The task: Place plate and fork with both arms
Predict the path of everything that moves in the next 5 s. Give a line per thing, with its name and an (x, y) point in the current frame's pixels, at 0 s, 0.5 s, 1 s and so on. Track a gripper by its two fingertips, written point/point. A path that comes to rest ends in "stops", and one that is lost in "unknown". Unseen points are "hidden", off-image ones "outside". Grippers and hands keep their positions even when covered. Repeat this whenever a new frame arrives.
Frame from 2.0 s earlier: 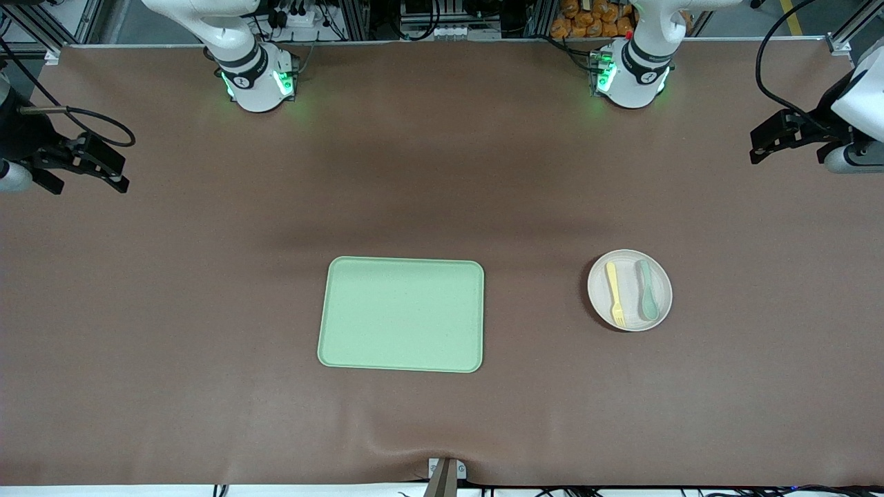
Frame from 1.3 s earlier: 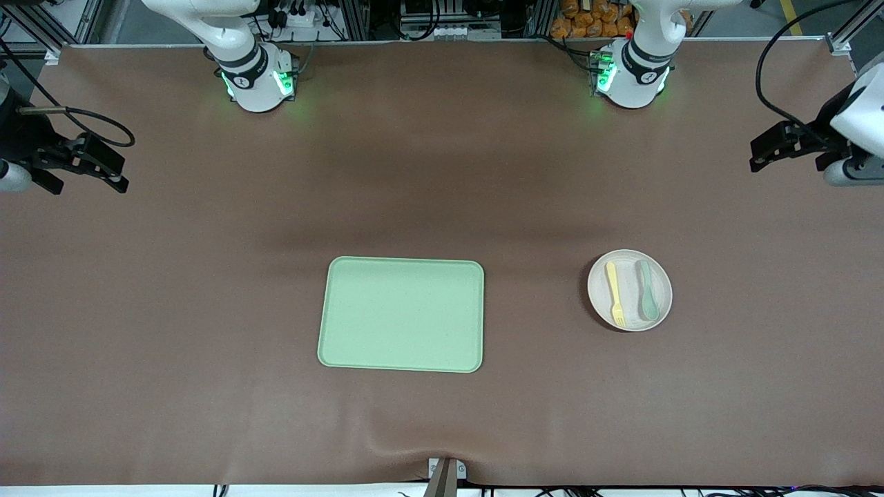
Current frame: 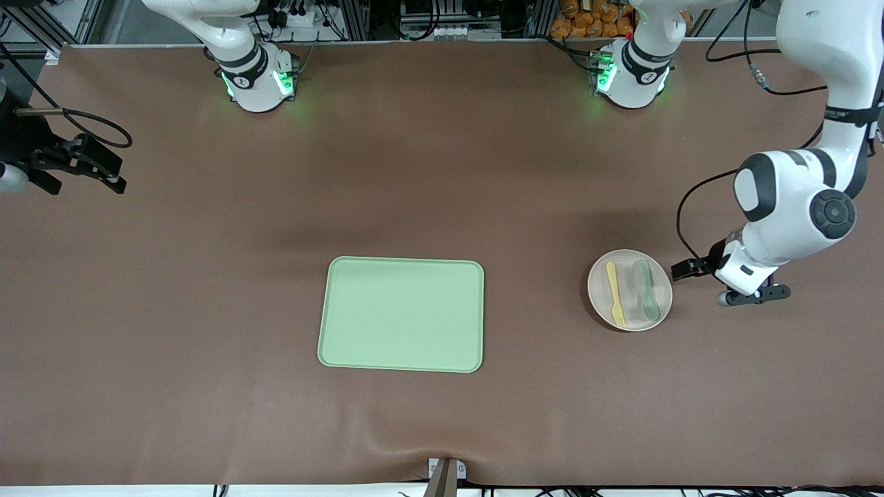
round beige plate: (630, 290) (630, 290) (630, 290) (630, 290) (622, 301) (572, 315) (493, 317) (454, 317) (444, 317) (434, 316) (430, 316)
yellow fork: (615, 294) (615, 294) (615, 294) (615, 294) (608, 305) (558, 318) (481, 319) (442, 320) (432, 320) (423, 320) (418, 320)
pale green spoon: (646, 290) (646, 290) (646, 290) (646, 290) (641, 301) (594, 315) (516, 317) (476, 317) (465, 316) (455, 315) (450, 315)
robot's left gripper: (675, 278)/(711, 273) (668, 279)/(692, 275) (662, 282)/(681, 278) (660, 284)/(668, 282) (654, 293)/(656, 292) (610, 308)/(612, 307) (530, 309)/(532, 309) (484, 312)/(485, 312) (470, 311)/(472, 311) (462, 308)/(471, 308) (468, 316)/(502, 315)

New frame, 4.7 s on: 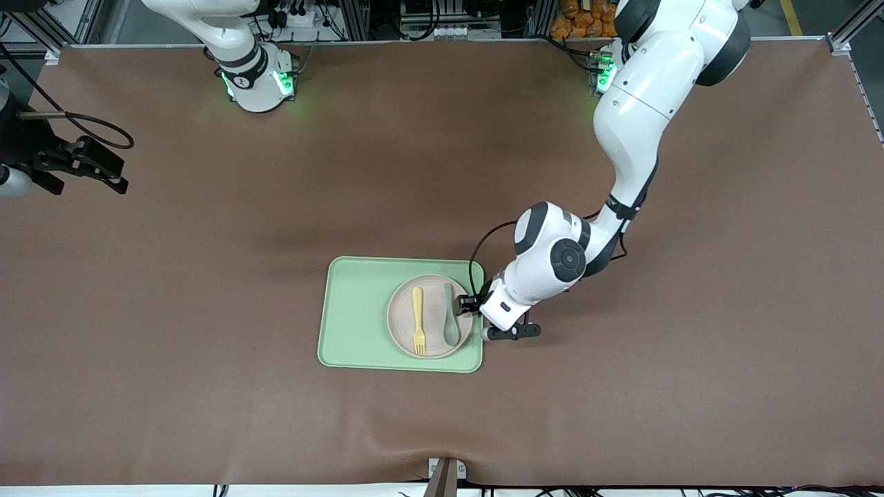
robot's left gripper: (456, 312)/(476, 310) (511, 307)/(553, 307) (635, 274)/(687, 268) (749, 233)/(806, 225) (775, 213)/(833, 201) (785, 213)/(841, 201) stops
robot's right gripper: (65, 189)/(124, 189) (96, 195)/(151, 191) (169, 229)/(218, 219) (272, 273)/(320, 265) (361, 300)/(406, 296) (393, 310)/(433, 307) (393, 316)/(426, 313) (393, 316)/(422, 313) (394, 316)/(421, 313) (396, 315)/(422, 313) (401, 313)/(423, 311)

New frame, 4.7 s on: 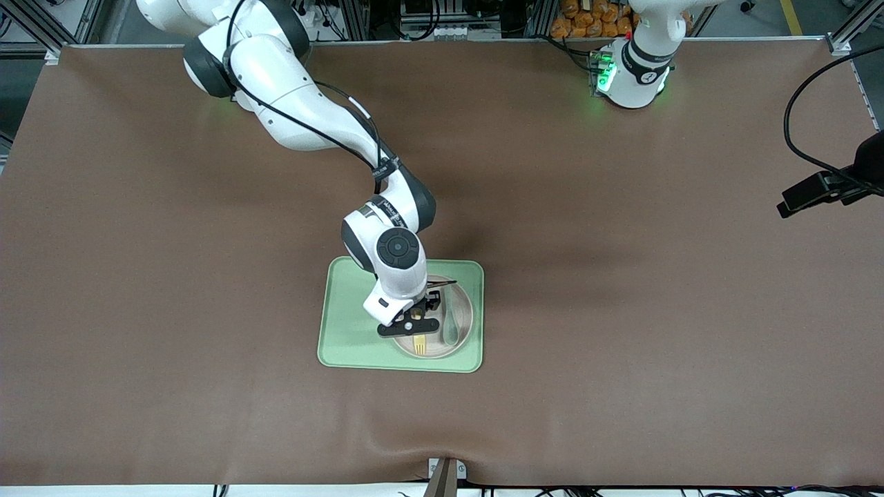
yellow fork: (418, 320) (412, 325) (405, 330) (381, 340) (357, 331) (358, 318) stops
robot's left gripper: (783, 212)/(839, 200) (783, 212)/(838, 200) (782, 212)/(837, 200) (782, 212)/(837, 200) (781, 212)/(836, 200) (781, 212)/(836, 200) (781, 212)/(836, 200) (782, 213)/(836, 200) (782, 212)/(838, 201) (785, 197)/(843, 187) (777, 189)/(837, 184)
robot's right gripper: (396, 315)/(421, 312) (409, 313)/(417, 312) (412, 310)/(420, 309) (378, 330)/(387, 330) (351, 323)/(359, 324) (355, 307)/(362, 307) (351, 306)/(366, 307) (324, 311)/(361, 314) (261, 316)/(302, 320) (206, 294)/(252, 299) (157, 239)/(209, 244)

